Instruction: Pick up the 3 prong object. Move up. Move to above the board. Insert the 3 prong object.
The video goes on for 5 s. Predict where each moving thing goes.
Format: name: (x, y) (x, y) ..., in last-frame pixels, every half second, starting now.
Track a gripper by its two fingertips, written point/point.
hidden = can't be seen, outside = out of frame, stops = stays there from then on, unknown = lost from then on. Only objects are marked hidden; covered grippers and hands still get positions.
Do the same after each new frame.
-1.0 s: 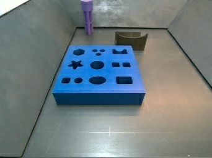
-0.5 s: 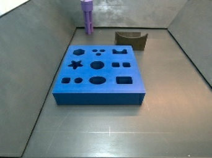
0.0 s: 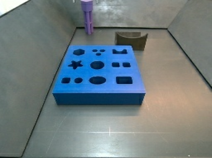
purple three-prong peg: (88, 16) (88, 16) (87, 16) (86, 16) (86, 15) (86, 13) (86, 11) (86, 8) (86, 4) (85, 1) (86, 2)
gripper: (96, 3)/(77, 3) (94, 5)/(76, 5) (94, 7)/(76, 6) (95, 9)/(77, 8) (90, 8)/(82, 8) (91, 8)/(83, 7) (92, 6)/(84, 6) outside outside outside outside

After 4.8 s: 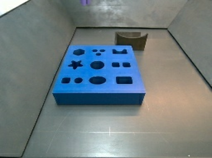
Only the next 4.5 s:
purple three-prong peg: (85, 2) (88, 3) (91, 5) (92, 6) (92, 8) (93, 12) (94, 18) (95, 24) (97, 26) (97, 34)
gripper: outside outside outside outside outside outside (103, 10)/(89, 10) (103, 14)/(91, 14) (104, 16)/(92, 16) (104, 26)/(92, 26)

